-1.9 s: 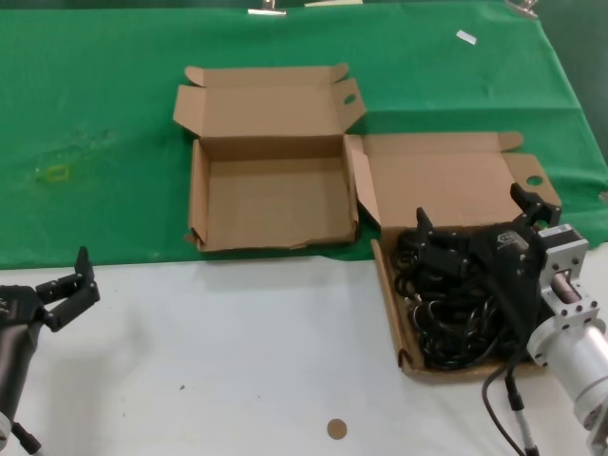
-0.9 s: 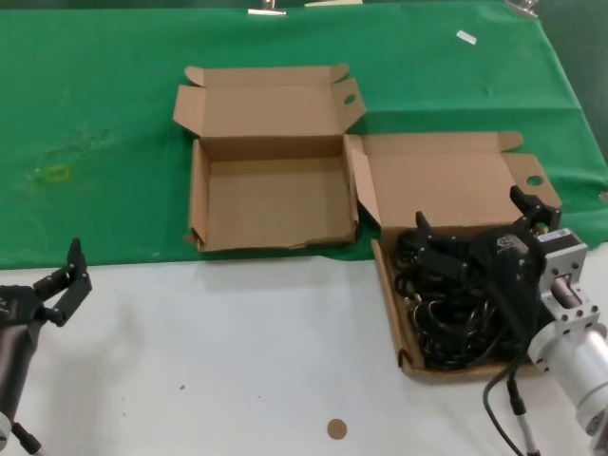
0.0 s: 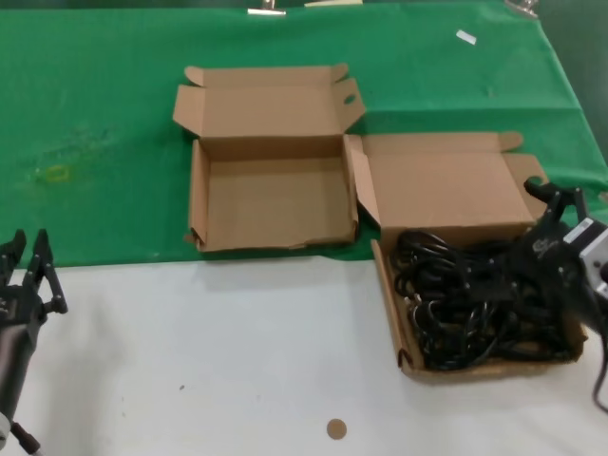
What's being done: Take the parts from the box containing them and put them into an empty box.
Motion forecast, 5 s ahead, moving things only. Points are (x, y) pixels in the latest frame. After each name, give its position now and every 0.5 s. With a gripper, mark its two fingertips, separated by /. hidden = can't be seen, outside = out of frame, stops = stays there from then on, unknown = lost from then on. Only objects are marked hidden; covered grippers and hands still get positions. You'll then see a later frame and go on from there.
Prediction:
black bundled power cord: (463, 314) (463, 314) (463, 314) (463, 314) (465, 318) (467, 299) (462, 267) (423, 228) (352, 200) (280, 172) (271, 181)
robot's right gripper: (464, 239)/(545, 176) (489, 291)/(527, 197) (513, 323)/(516, 225) (503, 335)/(487, 248) (499, 325)/(485, 266) (498, 298)/(492, 272) (501, 269)/(498, 253) (444, 210)/(442, 194) (337, 167)/(334, 152) (281, 154)/(278, 139) (286, 148)/(284, 131)

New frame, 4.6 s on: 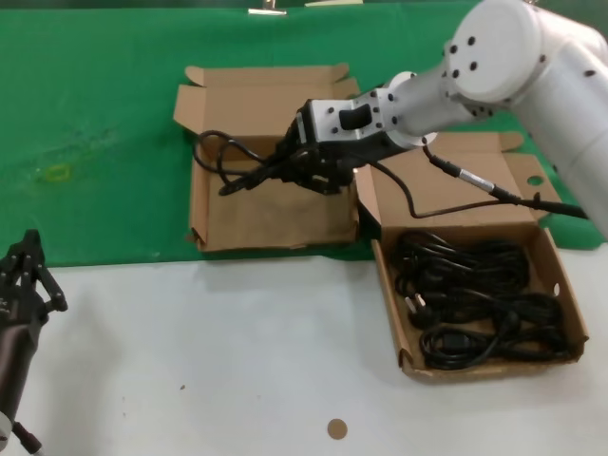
black bundled power cord: (266, 166) (272, 185) (275, 193) stops
robot's left gripper: (46, 213)/(53, 213) (46, 213)/(53, 213) (46, 213)/(53, 213) (40, 213)/(58, 213) (19, 217)/(76, 216) (1, 223)/(90, 222) outside/(99, 227) stops
robot's right gripper: (281, 153)/(278, 138) (286, 148)/(283, 128) (288, 160)/(283, 116) (264, 180)/(271, 107) (258, 188)/(294, 104) (287, 183)/(351, 114) (351, 185)/(433, 139) (434, 197)/(529, 176) (446, 199)/(542, 181) stops

